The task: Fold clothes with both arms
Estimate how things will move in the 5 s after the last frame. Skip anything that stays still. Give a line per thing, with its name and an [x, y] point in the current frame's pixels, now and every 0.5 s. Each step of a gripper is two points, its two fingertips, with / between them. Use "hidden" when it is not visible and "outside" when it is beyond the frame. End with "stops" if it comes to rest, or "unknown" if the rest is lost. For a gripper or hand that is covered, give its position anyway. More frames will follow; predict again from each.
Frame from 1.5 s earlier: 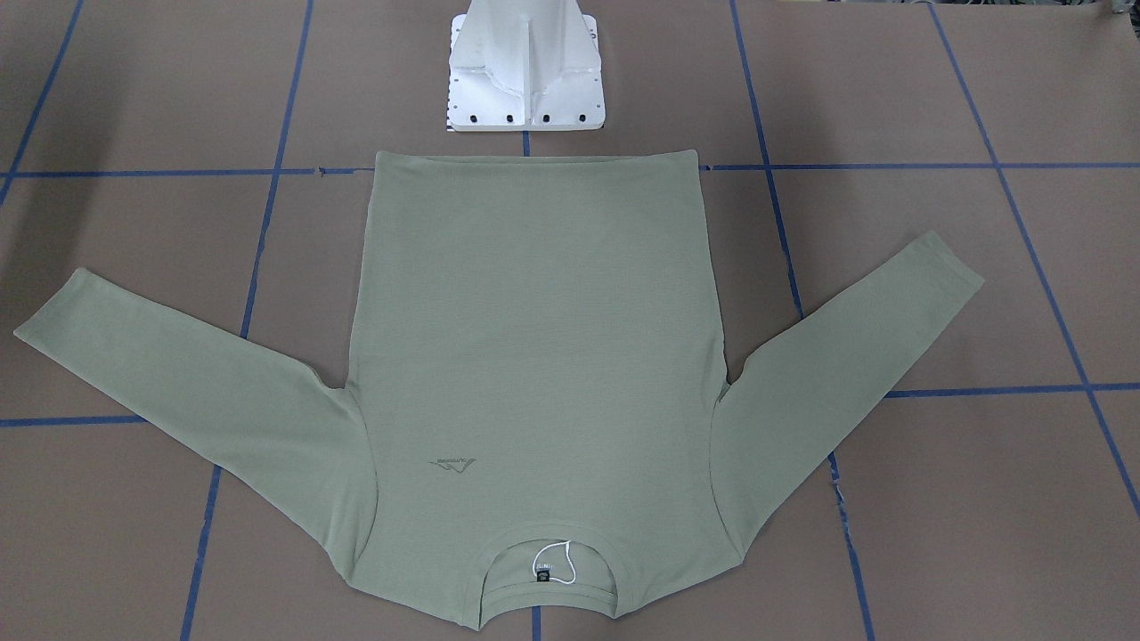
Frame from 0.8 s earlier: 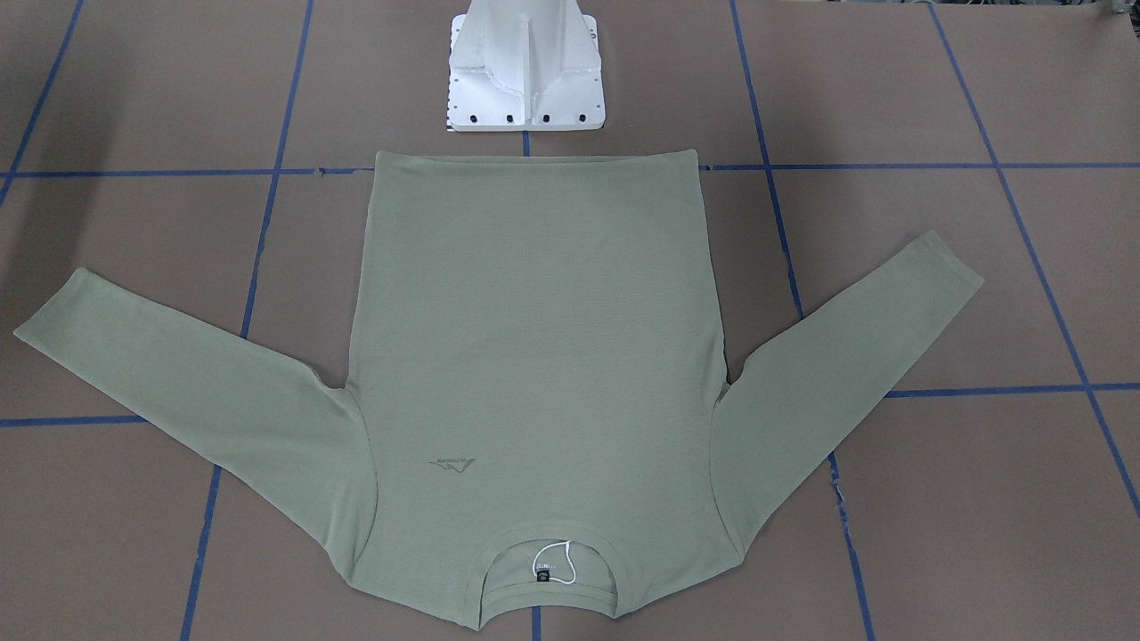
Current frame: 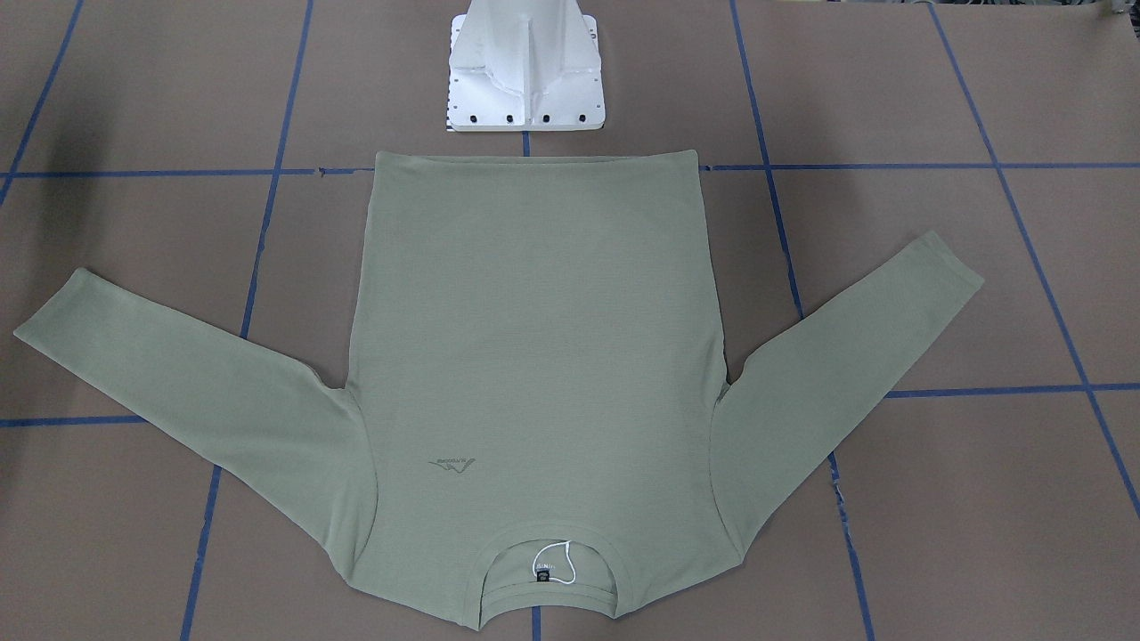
robot's right gripper: outside [24, 293]/outside [33, 327]/outside [44, 328]/[7, 329] [43, 329]/[6, 329] [38, 330]/[12, 330] [29, 331]/[25, 331] [30, 327]/[28, 327] [29, 297]/[27, 297] [92, 287]/[90, 286] [260, 303]/[258, 303]

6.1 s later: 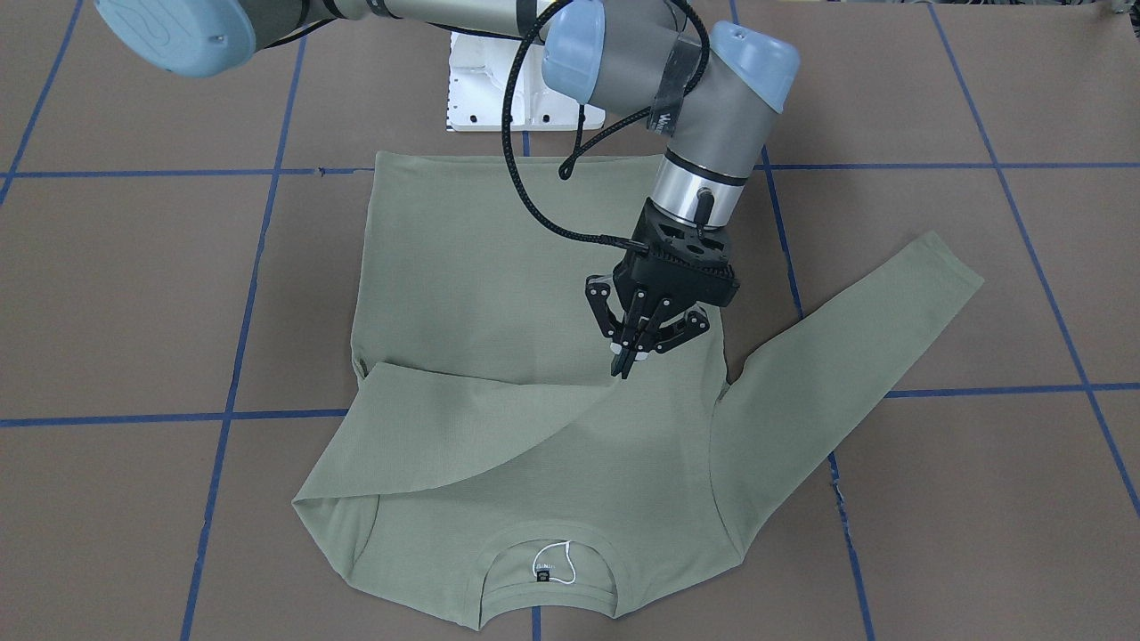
robot's left gripper: outside outside outside outside outside outside/[1129, 205] [1118, 237]/[1055, 224] [1032, 256]/[984, 246] [963, 255]/[922, 247] [950, 254]/[909, 247] [944, 253]/[907, 246]
robot's right gripper: [617, 376]/[616, 375] [643, 383]/[642, 382] [687, 391]/[665, 387] [718, 417]/[656, 405] [642, 418]/[557, 401] [378, 410]/[281, 417] [96, 343]/outside [42, 307]/outside stops

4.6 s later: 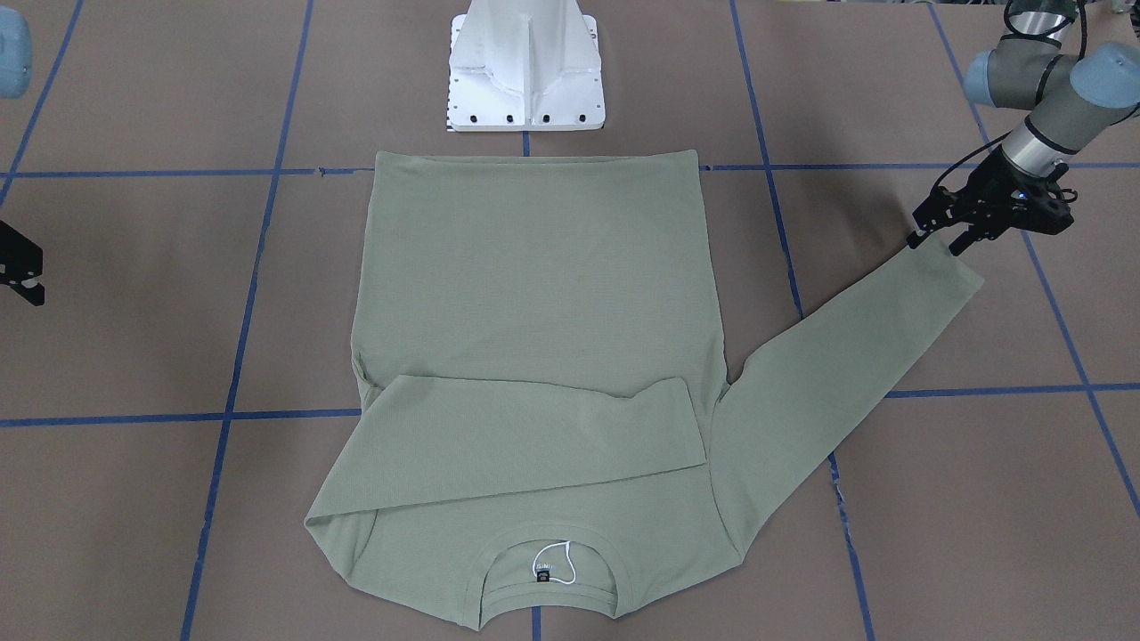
green long-sleeved shirt: [574, 390] [574, 390] [574, 390] [572, 391] [569, 393] [566, 395] [558, 395] [548, 394] [540, 394] stops
robot's left gripper: [949, 254]/[909, 247] [943, 252]/[906, 246] [934, 253]/[908, 248] [918, 246]/[916, 245] [909, 244]/[907, 244] [867, 271]/[864, 271] [762, 331]/[759, 331] [600, 395]/[597, 395] [471, 387]/[468, 387] [415, 367]/[412, 367] [418, 350]/[367, 340]
robot's right gripper: [38, 300]/outside [37, 300]/outside [37, 300]/outside [38, 300]/outside [37, 300]/outside [27, 296]/outside [9, 295]/outside [2, 294]/outside stops

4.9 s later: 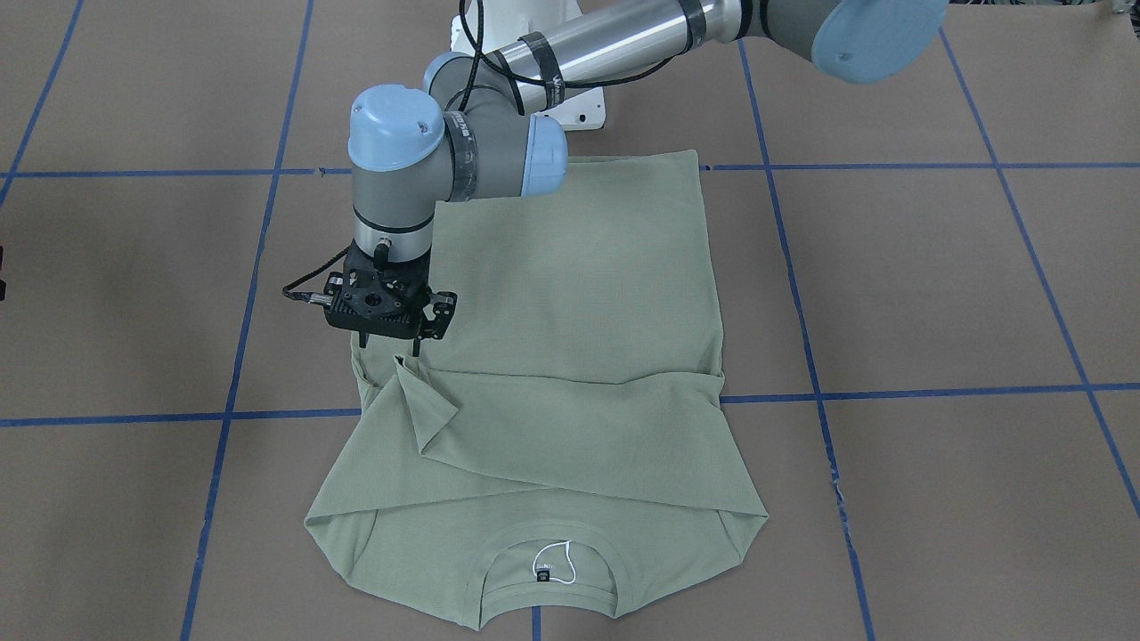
robot's left gripper: [413, 352]/[371, 345] [480, 359]/[410, 343] [641, 405]/[570, 380] [790, 421]/[721, 380] [839, 420]/[772, 374] [841, 419]/[775, 373] [841, 418]/[775, 373] [841, 418]/[774, 374] [839, 417]/[772, 374] [835, 418]/[767, 374] [830, 415]/[762, 372]
robot's right gripper: outside [38, 298]/outside [229, 334]/[141, 351] [395, 394]/[312, 405] [476, 409]/[409, 415] [477, 409]/[422, 414] [471, 419]/[427, 428] [471, 415]/[432, 425] [455, 409]/[436, 414] [436, 408]/[436, 408] [391, 425]/[390, 425]

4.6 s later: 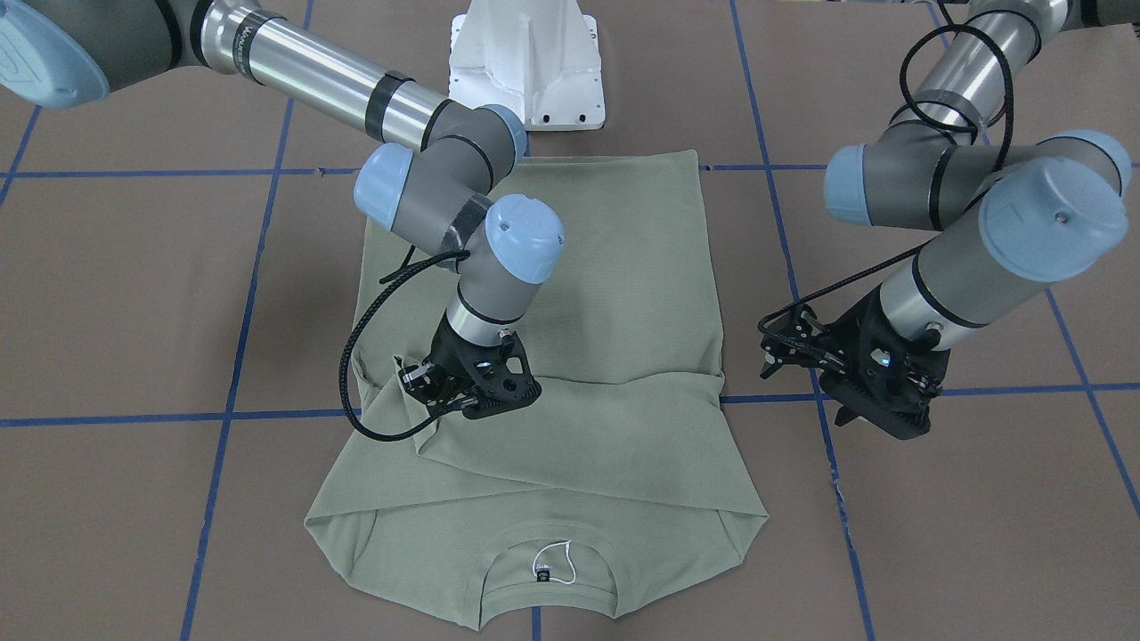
robot's left gripper: [834, 418]/[767, 374] [828, 414]/[760, 371] [825, 411]/[757, 368] [829, 389]/[759, 348] [778, 286]/[710, 261] [739, 214]/[682, 197] [730, 177]/[683, 167] [716, 164]/[674, 160] [701, 165]/[668, 162] [696, 165]/[668, 162] [682, 165]/[681, 165]
robot's right gripper: [434, 410]/[433, 411] [374, 427]/[373, 427] [345, 433]/[343, 433] [407, 414]/[353, 427] [410, 315]/[345, 323] [408, 198]/[351, 199] [400, 161]/[344, 161] stops

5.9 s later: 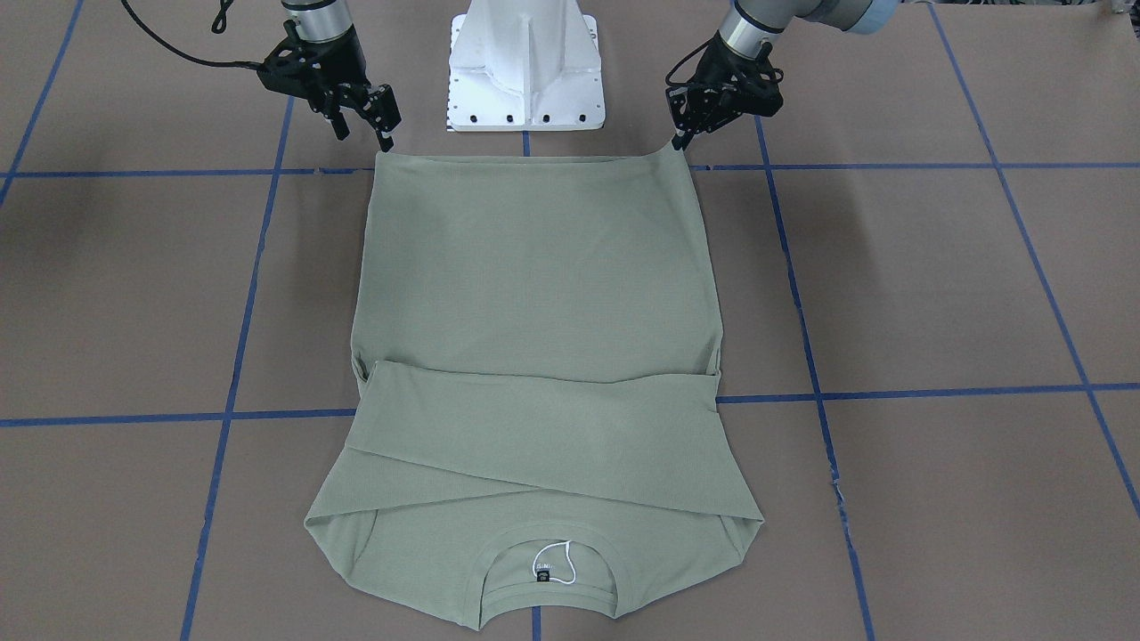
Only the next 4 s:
green long-sleeved shirt: [538, 394] [538, 394] [538, 394] [538, 394] [537, 390] [531, 357] [526, 330] [528, 349] [530, 368]
robot's left gripper: [676, 150]/[675, 150] [674, 150]/[672, 150] [673, 150]/[672, 149] [673, 149]/[672, 149] [673, 149]/[672, 149] [672, 143]/[671, 143] [677, 42]/[676, 42] [672, 46]/[670, 45] [694, 212]/[692, 212]
robot's right gripper: [389, 150]/[345, 139] [386, 147]/[357, 136] [395, 152]/[366, 142] [395, 164]/[367, 153] [394, 163]/[378, 157] [381, 146]/[380, 145] [358, 52]/[356, 52] [353, 49]/[351, 48] [359, 174]/[357, 174]

